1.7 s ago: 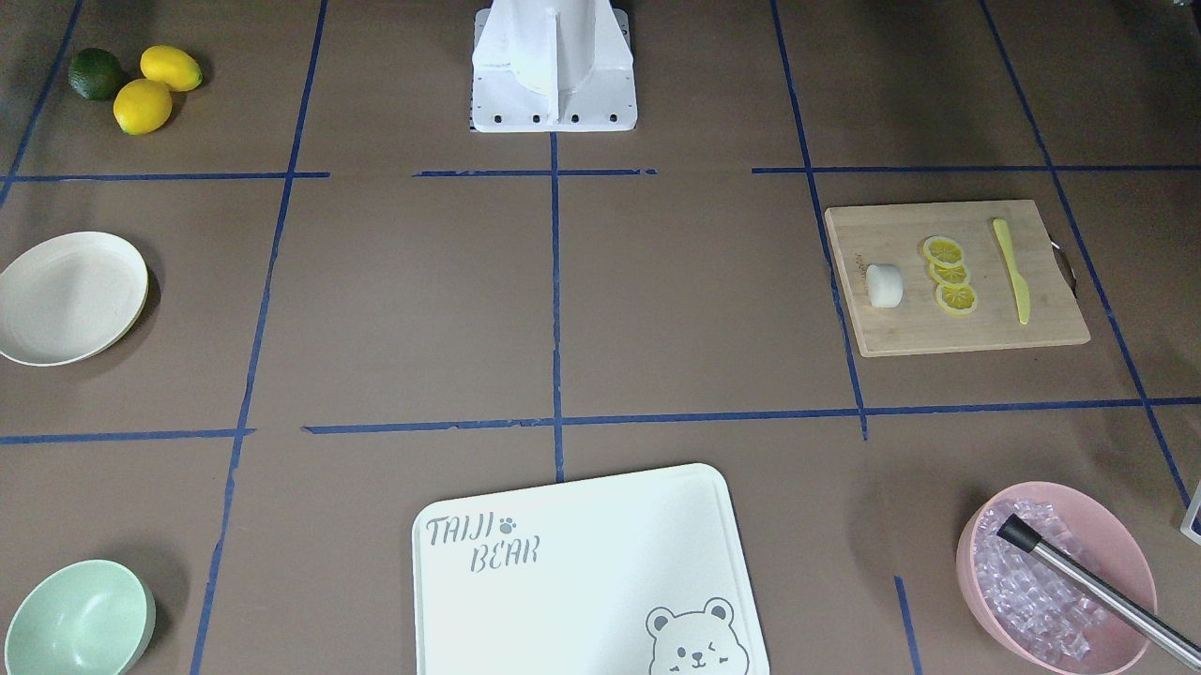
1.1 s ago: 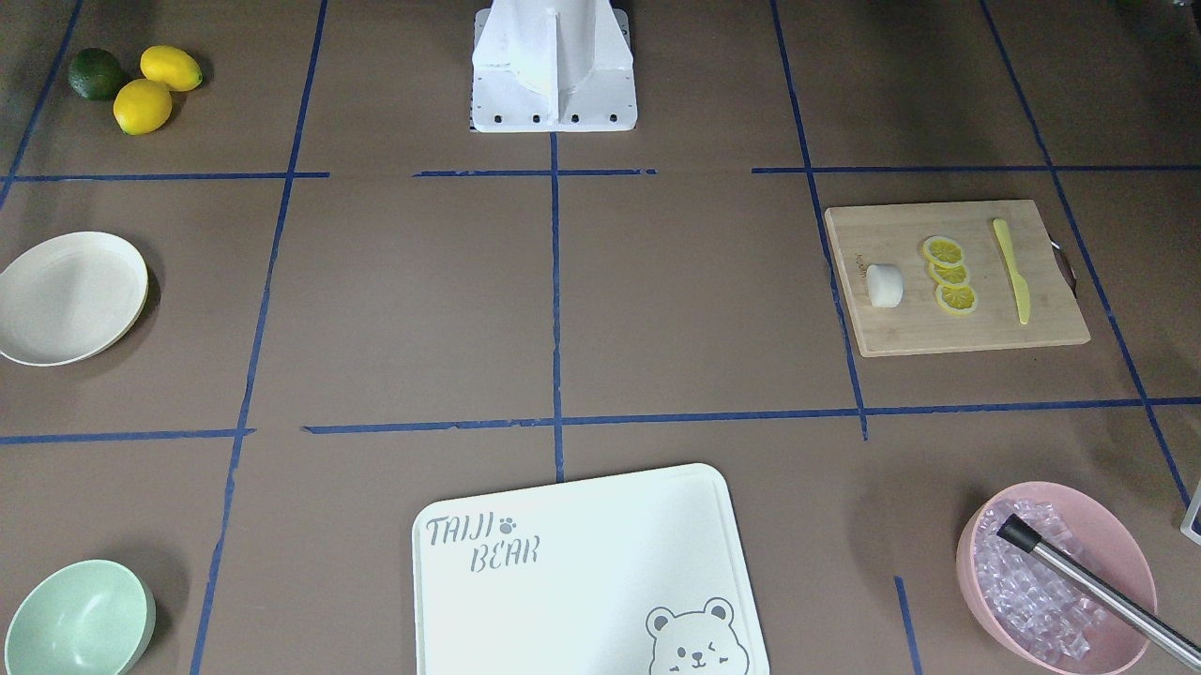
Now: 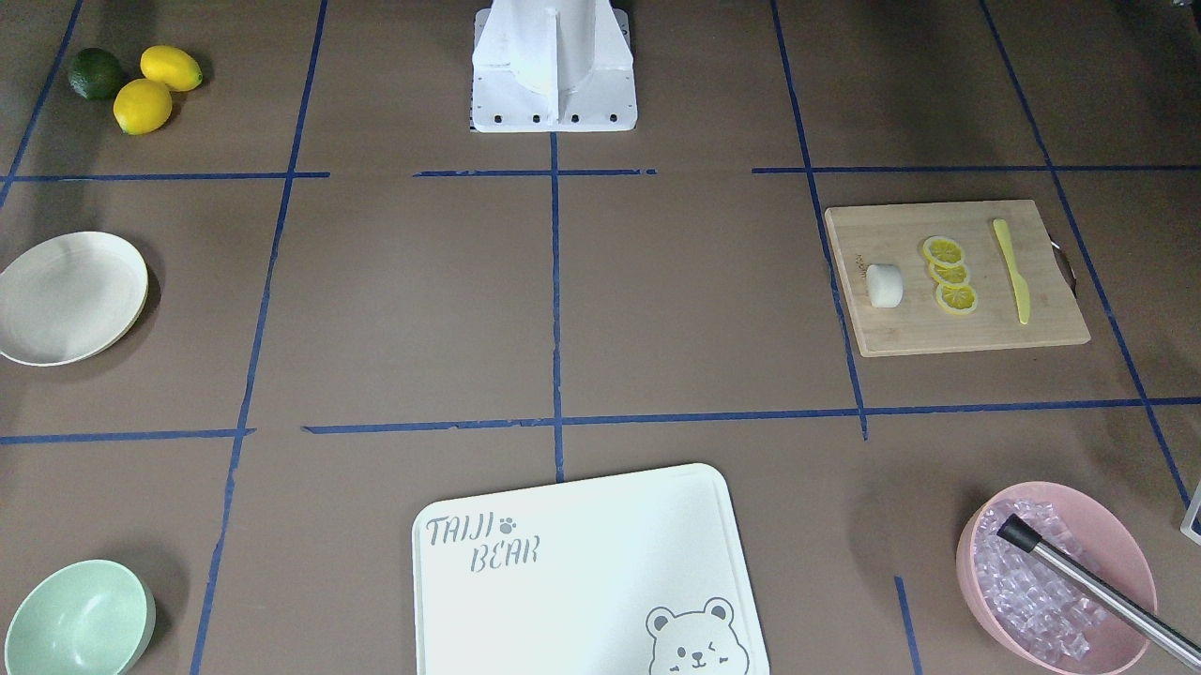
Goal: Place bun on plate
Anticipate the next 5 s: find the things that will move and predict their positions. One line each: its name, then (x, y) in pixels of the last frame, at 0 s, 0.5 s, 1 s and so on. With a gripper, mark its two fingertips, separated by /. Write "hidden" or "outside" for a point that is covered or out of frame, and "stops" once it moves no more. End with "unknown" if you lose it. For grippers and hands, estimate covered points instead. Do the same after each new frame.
round white plate: (69, 298) (69, 298) (93, 296) (131, 291) (169, 287) (287, 290) (472, 298) (557, 303) stops
robot's right gripper: outside (15, 284)/outside (23, 292)/outside (9, 298)/(5, 299) (43, 290)/(40, 291) (237, 300)/(234, 301) (435, 299)/(432, 299) (498, 293)/(495, 293) (505, 305)/(476, 304) (433, 324)/(364, 324) (231, 340)/(148, 356)

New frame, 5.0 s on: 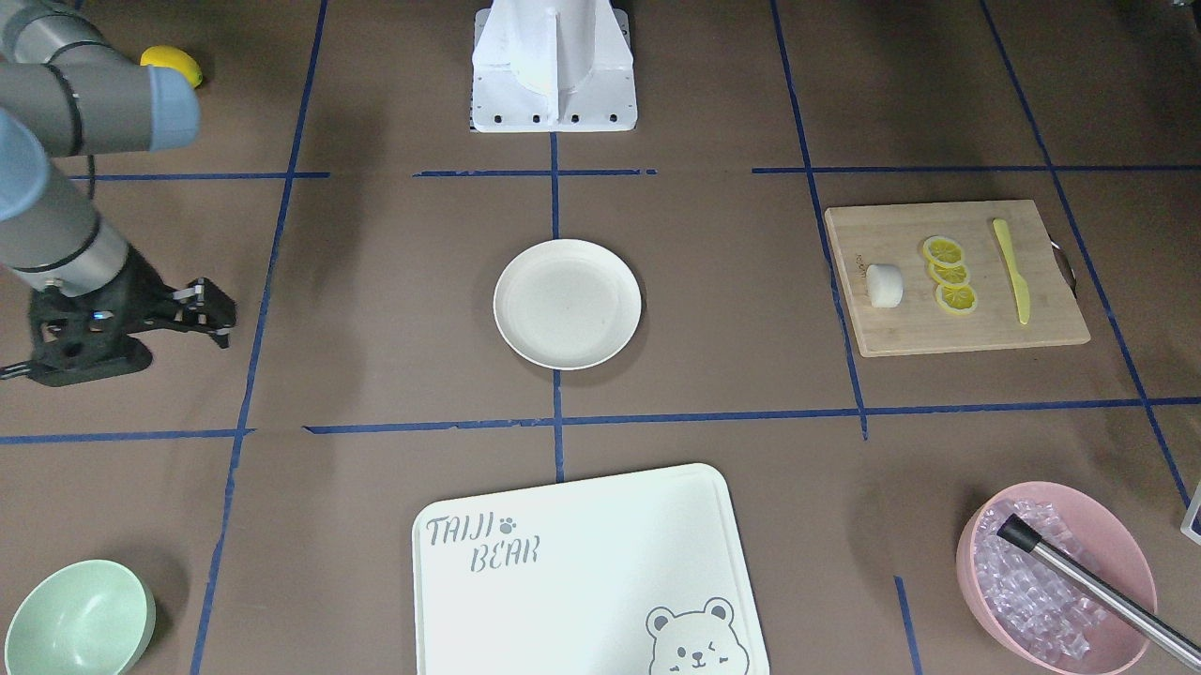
small white bun: (884, 285) (884, 285) (884, 285) (884, 285) (884, 285) (884, 285) (883, 285) (882, 285) (824, 277) (751, 273) (681, 280)
robot's left gripper: outside outside outside/(1198, 262) (1096, 297)/(1027, 283) (969, 298)/(906, 290) (911, 288)/(851, 282) (908, 285)/(850, 280) (886, 286)/(865, 284) (857, 275)/(843, 274) (705, 258)/(690, 260) (578, 280)/(562, 284)
robot's right gripper: (226, 340)/(144, 356) outside outside outside stops

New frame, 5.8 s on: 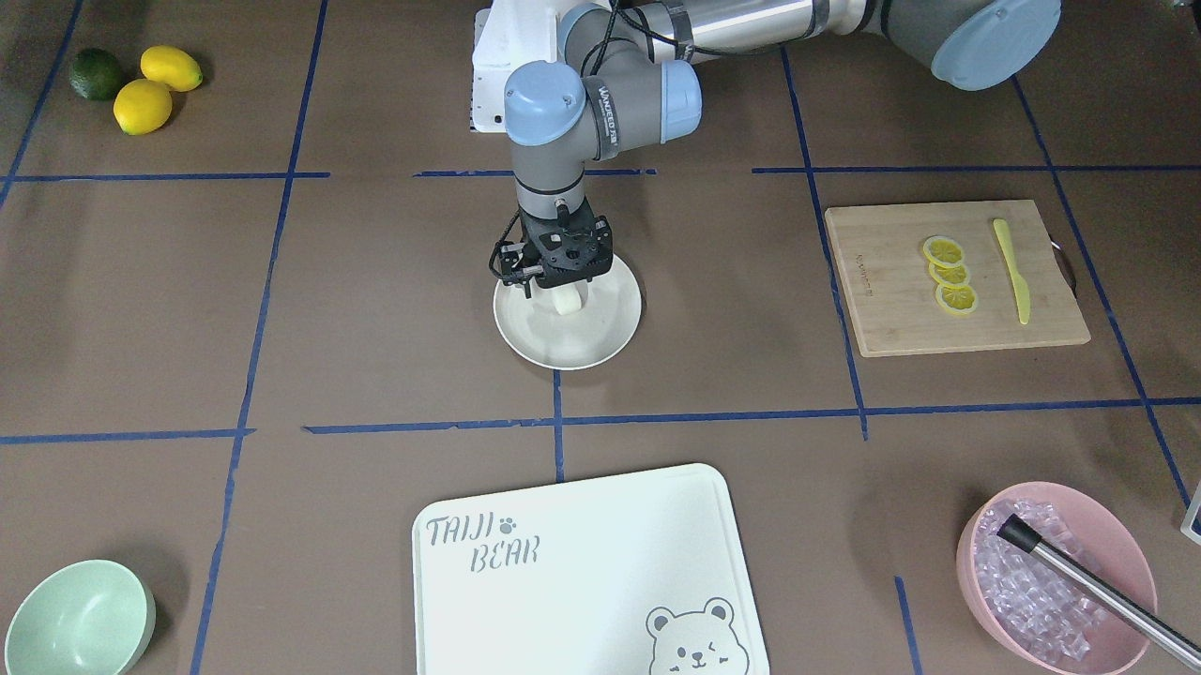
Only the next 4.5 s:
robot's left gripper: (583, 278)/(533, 291) (635, 256)/(571, 262) (861, 251)/(792, 239) (1145, 249)/(1065, 235) outside outside stops

